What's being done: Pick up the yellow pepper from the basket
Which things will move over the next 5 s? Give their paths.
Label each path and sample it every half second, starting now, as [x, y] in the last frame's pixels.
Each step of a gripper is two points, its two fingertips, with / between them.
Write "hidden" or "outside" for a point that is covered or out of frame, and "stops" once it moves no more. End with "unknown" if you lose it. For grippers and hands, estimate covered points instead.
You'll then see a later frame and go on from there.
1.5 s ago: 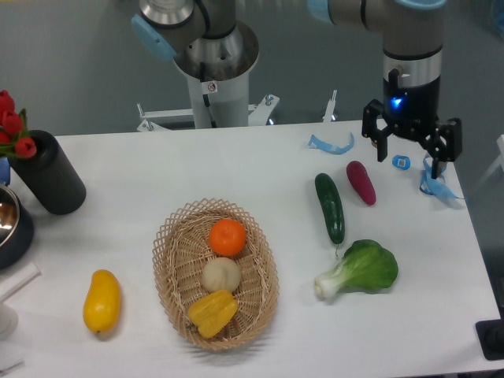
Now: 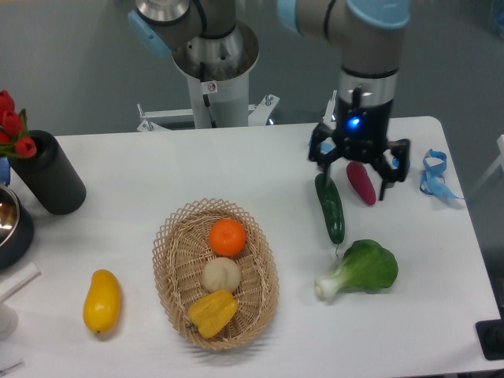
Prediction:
gripper: [378, 196]/[327, 184] [316, 240]/[265, 229] [262, 279]/[215, 261] [233, 299]/[193, 275] [230, 314]/[190, 289] [230, 316]/[192, 291] [235, 321]/[197, 297] [236, 320]/[198, 296] [237, 320]/[199, 296] [235, 321]/[198, 297] [225, 319]/[202, 305]

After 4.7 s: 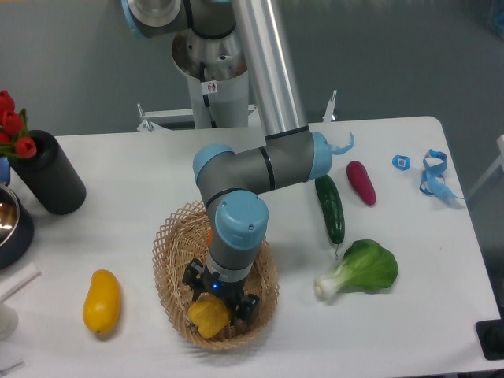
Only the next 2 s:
yellow pepper: [211, 313] [207, 317] [223, 308] [269, 291] [302, 283]
gripper: [234, 321]/[198, 298] [222, 318]/[204, 307] [227, 313]/[208, 301] [289, 296]/[263, 288] [337, 269]/[306, 264]

